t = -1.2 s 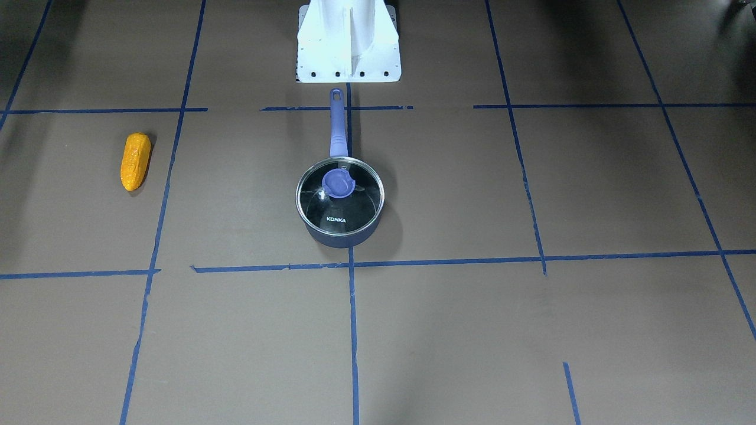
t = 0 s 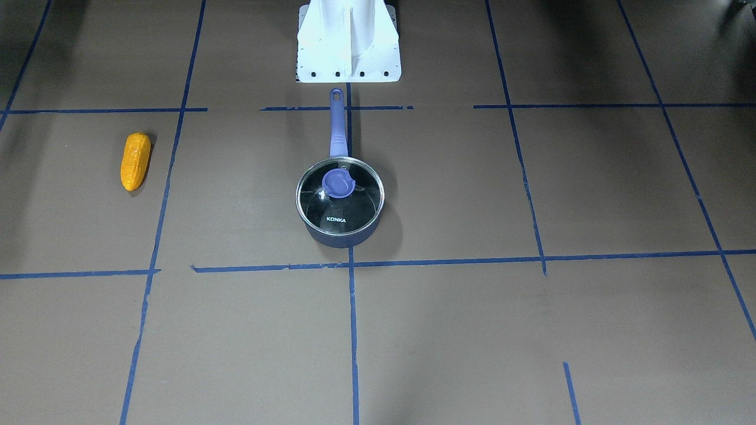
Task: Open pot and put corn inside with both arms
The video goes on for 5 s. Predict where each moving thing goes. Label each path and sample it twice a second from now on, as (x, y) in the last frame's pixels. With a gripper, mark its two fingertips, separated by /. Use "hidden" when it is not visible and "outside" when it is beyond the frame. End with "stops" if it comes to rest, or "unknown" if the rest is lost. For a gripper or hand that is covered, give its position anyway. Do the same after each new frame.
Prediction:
robot's left gripper: outside outside outside outside outside/(701, 85) (594, 94)/(537, 91) (459, 108)/(409, 109) (390, 144)/(341, 145) (365, 172)/(318, 173) (364, 179)/(318, 180) (363, 186)/(318, 188)

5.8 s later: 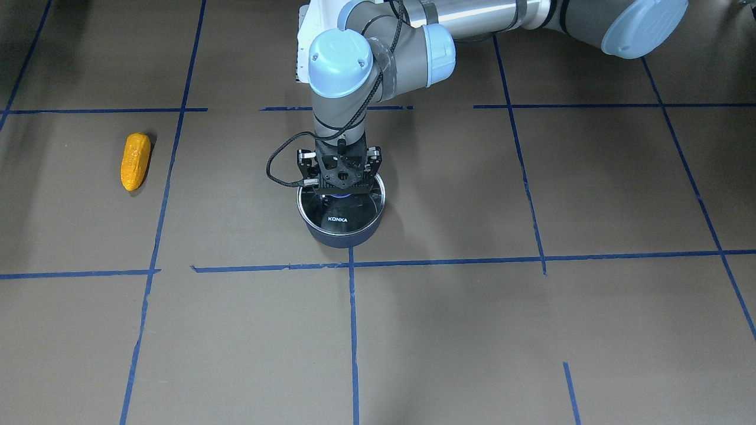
glass lid with blue knob: (341, 195) (337, 191) (361, 178) (394, 177) (428, 176) (448, 182) (456, 194) (459, 197) stops
robot's left gripper: (354, 187)/(323, 189) (349, 179)/(316, 180) (377, 165)/(344, 166) (433, 158)/(401, 157) (458, 162)/(426, 160) (461, 176)/(431, 175) (471, 185)/(443, 184) (474, 196)/(447, 194) (476, 195)/(448, 193) (481, 191)/(442, 188) (496, 174)/(455, 173)
robot's right gripper: outside outside outside outside outside (3, 188)/outside (49, 181)/(6, 183) (77, 171)/(35, 172) (83, 165)/(41, 166) (83, 164)/(41, 165) (107, 166)/(64, 165)

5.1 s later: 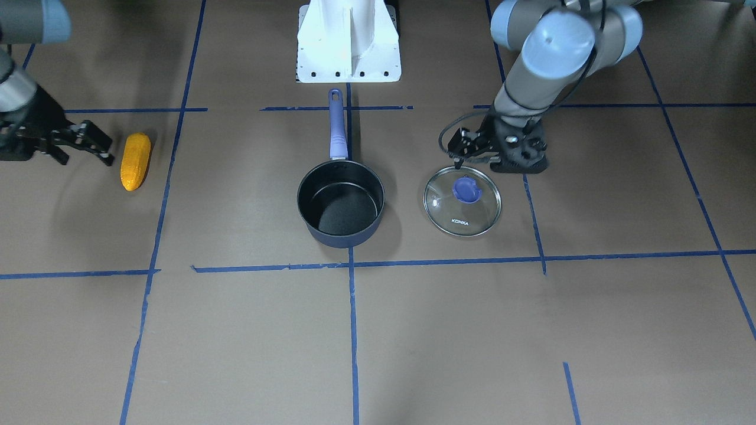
yellow corn cob: (136, 162) (136, 162) (136, 162) (139, 161) (154, 158) (197, 158) (293, 166) (309, 181) (326, 197) (336, 207) (339, 207)
robot's left gripper: (502, 164)/(459, 164) (520, 143)/(474, 143) (528, 137)/(482, 137) (550, 129)/(503, 128) (612, 125)/(564, 123) (705, 122)/(651, 119) outside/(716, 127) outside/(732, 126) outside/(746, 122) outside outside
robot's right gripper: (119, 166)/(77, 165) (157, 160)/(117, 159) (161, 159)/(121, 158) (155, 162)/(125, 160) (156, 156)/(139, 156) (206, 154)/(187, 155) (318, 160)/(298, 160) (352, 180)/(332, 180) (357, 186)/(331, 185) (368, 182)/(322, 180) (358, 184)/(309, 183)

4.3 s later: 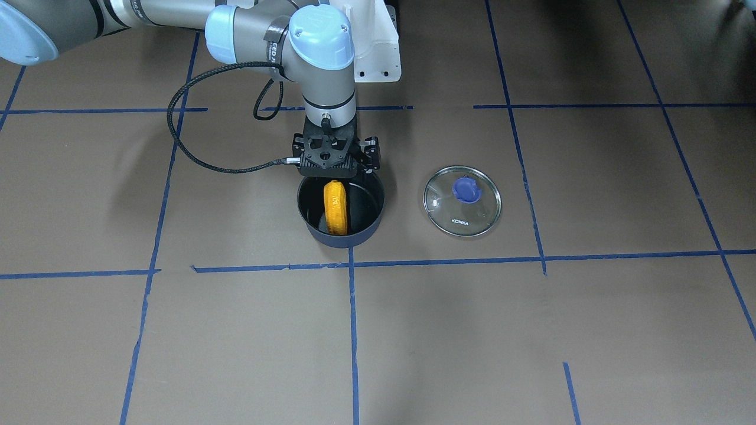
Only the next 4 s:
robot's right gripper: (366, 184)/(323, 182) (367, 181)/(320, 180) (304, 196)/(252, 196) (144, 216)/(86, 224) outside outside outside outside outside

